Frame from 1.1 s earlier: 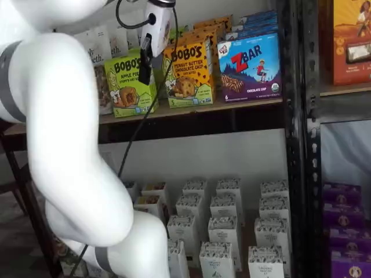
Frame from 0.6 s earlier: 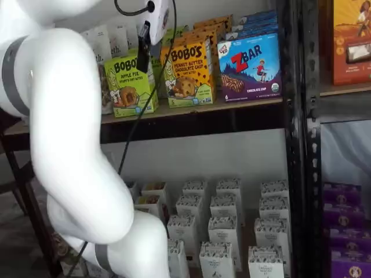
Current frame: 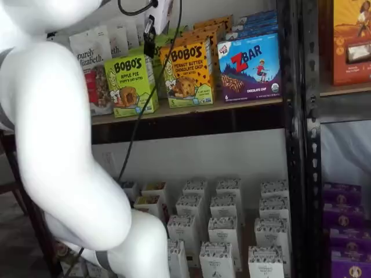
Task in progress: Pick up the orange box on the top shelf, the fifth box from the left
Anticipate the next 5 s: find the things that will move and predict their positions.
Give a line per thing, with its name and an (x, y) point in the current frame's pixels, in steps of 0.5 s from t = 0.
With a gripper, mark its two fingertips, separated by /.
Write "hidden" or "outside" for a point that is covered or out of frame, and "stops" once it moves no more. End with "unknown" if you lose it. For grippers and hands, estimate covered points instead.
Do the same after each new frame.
gripper: (151, 54)/(163, 33) (163, 51)/(174, 28) (171, 58)/(180, 36) (174, 59)/(182, 39) (178, 61)/(186, 45) (179, 62)/(187, 48) (182, 66)/(189, 52) (181, 68)/(188, 56) (181, 70)/(187, 57) stops

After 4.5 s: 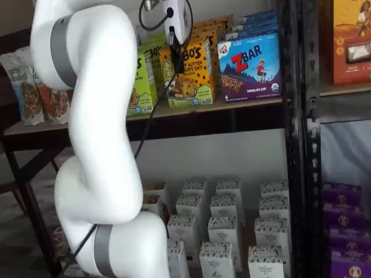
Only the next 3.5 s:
orange Bobo's peanut butter chocolate chip box: (188, 73) (188, 73) (187, 73) (187, 73) (186, 73) (183, 72) (178, 71) (170, 76)
gripper: (181, 70)/(187, 60) (182, 70)/(187, 60) (183, 69)/(187, 61) (183, 69)/(186, 62) (182, 69)/(185, 64) (180, 68)/(182, 63) (174, 66)/(176, 61) (165, 71)/(168, 66)

